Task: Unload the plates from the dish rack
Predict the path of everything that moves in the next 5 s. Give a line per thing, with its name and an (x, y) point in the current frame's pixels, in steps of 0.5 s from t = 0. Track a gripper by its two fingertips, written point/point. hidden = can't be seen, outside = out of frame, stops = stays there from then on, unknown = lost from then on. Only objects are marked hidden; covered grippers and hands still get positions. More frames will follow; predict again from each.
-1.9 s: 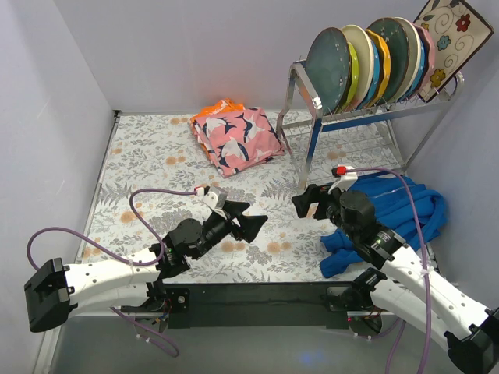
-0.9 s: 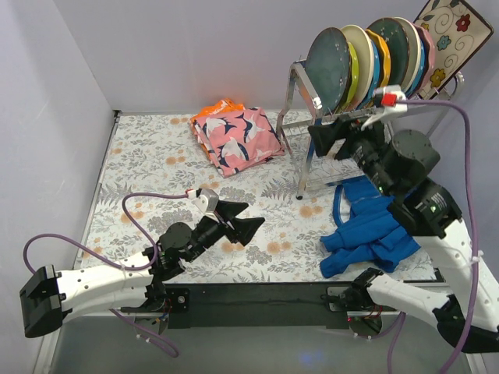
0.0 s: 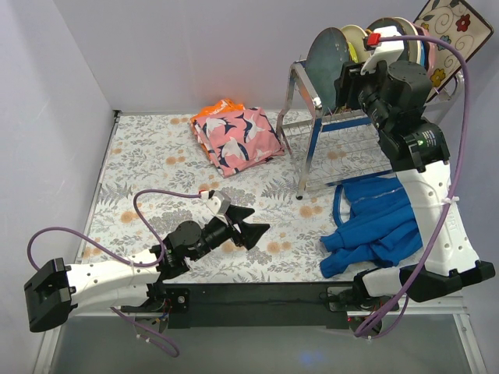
dark teal plate: (327, 72) (327, 72) (325, 72) (324, 72) (323, 72) (323, 72) (323, 71) (324, 62) (326, 49) (329, 32) (286, 58)
robot's left gripper: (254, 210)/(269, 224) (255, 211)/(270, 225) (255, 211)/(270, 225) (255, 211)/(270, 225) (255, 211)/(270, 225) (255, 211)/(270, 225) (256, 211)/(270, 225) (256, 212)/(271, 226) (257, 212)/(271, 226) (254, 209)/(269, 222) (224, 197)/(240, 204)
robot's right gripper: (335, 81)/(356, 77) (331, 78)/(347, 75) (327, 81)/(341, 80) (327, 79)/(342, 79) (329, 78)/(340, 77) (336, 78)/(339, 78) (336, 77)/(338, 77) (336, 75)/(339, 75) (341, 58)/(343, 58) (344, 31)/(347, 31) (300, 64)/(302, 64)

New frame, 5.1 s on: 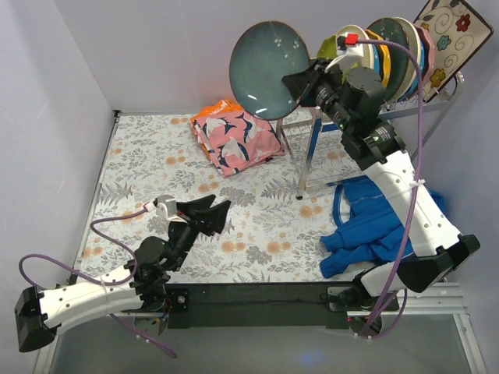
dark teal plate: (270, 70) (245, 156) (257, 211) (262, 225) (259, 208) (256, 199) (258, 200) (260, 201) (260, 203) (259, 204) (256, 201)
robot's left gripper: (215, 195)/(229, 199) (188, 194)/(203, 192) (198, 199)/(217, 196) (204, 200)/(223, 200) stops
robot's right gripper: (284, 77)/(286, 77) (259, 158)/(260, 158) (272, 216)/(274, 216) (275, 226)/(276, 226) (270, 211)/(271, 212) (266, 206)/(267, 207) (266, 203)/(268, 206) (271, 207)/(276, 215) (271, 216)/(277, 224) (270, 225)/(274, 230) (270, 219)/(270, 219)

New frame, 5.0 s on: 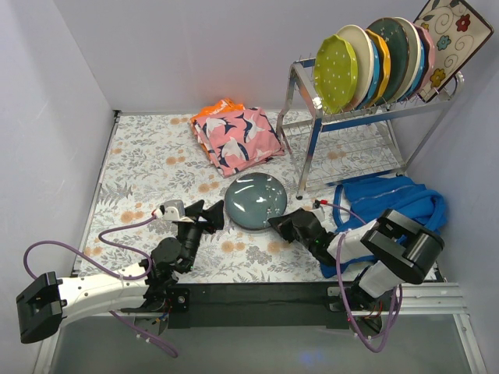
dark teal plate: (256, 201) (261, 192) (262, 187) stops
robot's left gripper: (203, 200)/(222, 199) (203, 199)/(222, 199) (203, 199)/(222, 199) (204, 199)/(224, 199) (204, 198)/(225, 198) (208, 198)/(229, 200) stops
robot's right gripper: (270, 220)/(271, 220) (274, 210)/(274, 210) (273, 202)/(274, 207) (272, 217)/(278, 223) (267, 223)/(274, 220) (260, 143)/(272, 138) (319, 66)/(336, 62) (334, 62)/(354, 57) (342, 64)/(365, 59) (334, 70)/(355, 65) (328, 76)/(346, 72)

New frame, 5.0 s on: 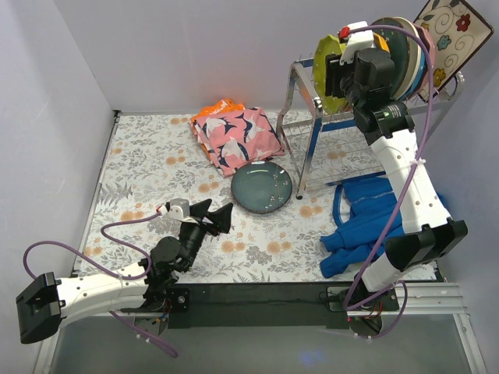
green polka-dot plate: (331, 74) (331, 74) (331, 74) (334, 71) (336, 60) (330, 41) (297, 57) (245, 144) (254, 189) (255, 214) (249, 237)
robot's left gripper: (211, 199)/(232, 202) (212, 199)/(232, 203) (212, 199)/(232, 203) (212, 199)/(232, 203) (212, 199)/(233, 203) (212, 199)/(233, 203) (209, 197)/(226, 200) (202, 189)/(212, 192) (229, 210)/(238, 214) (239, 221)/(241, 222) (230, 233)/(232, 233)
robot's right gripper: (328, 76)/(346, 72) (338, 74)/(345, 73) (337, 73)/(345, 72) (339, 70)/(347, 69) (343, 60)/(350, 58) (341, 37)/(349, 37) (306, 54)/(312, 54) (258, 141)/(262, 140) (264, 186)/(266, 185) (264, 210)/(265, 209) (270, 206)/(272, 201)

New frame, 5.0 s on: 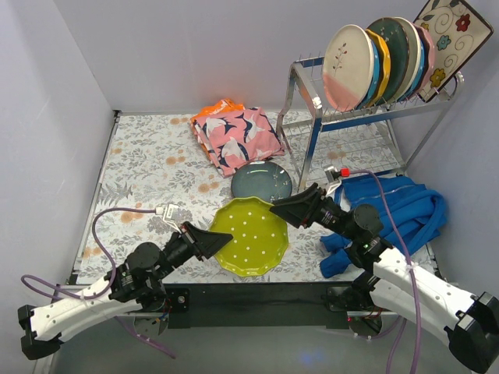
green polka-dot plate: (249, 237) (249, 235) (230, 191) (174, 142) (157, 128) stops
robot's left gripper: (230, 233)/(232, 233) (229, 232)/(233, 231) (211, 194)/(215, 191) (156, 153)/(157, 148) (148, 139)/(148, 134) (150, 140)/(150, 136) (147, 141)/(149, 132) (142, 145)/(146, 133) (136, 150)/(142, 137) (169, 127)/(181, 113) (216, 181)/(230, 175)
robot's right gripper: (270, 206)/(272, 201) (280, 200)/(289, 194) (293, 203)/(304, 195) (288, 212)/(301, 201) (286, 217)/(299, 205) (287, 217)/(301, 205) (288, 217)/(301, 205) (289, 217)/(303, 205) (288, 218)/(302, 206) (288, 215)/(304, 204) (291, 207)/(309, 197)

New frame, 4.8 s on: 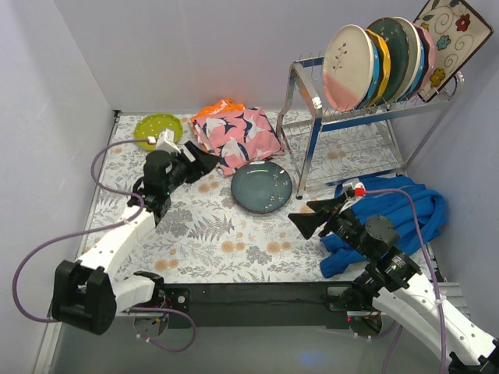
robot's left gripper: (204, 165)/(218, 157) (240, 198)/(252, 198) (231, 196)/(245, 200) (227, 193)/(241, 197) (228, 194)/(242, 198) stops
robot's right gripper: (289, 213)/(306, 203) (299, 185)/(320, 175) (320, 113)/(354, 107) (358, 61)/(397, 59) (354, 66)/(386, 63) (348, 66)/(374, 61) (348, 65)/(373, 60) (345, 66)/(369, 60) (337, 71)/(359, 66) (339, 75)/(352, 72) (345, 76)/(349, 75)

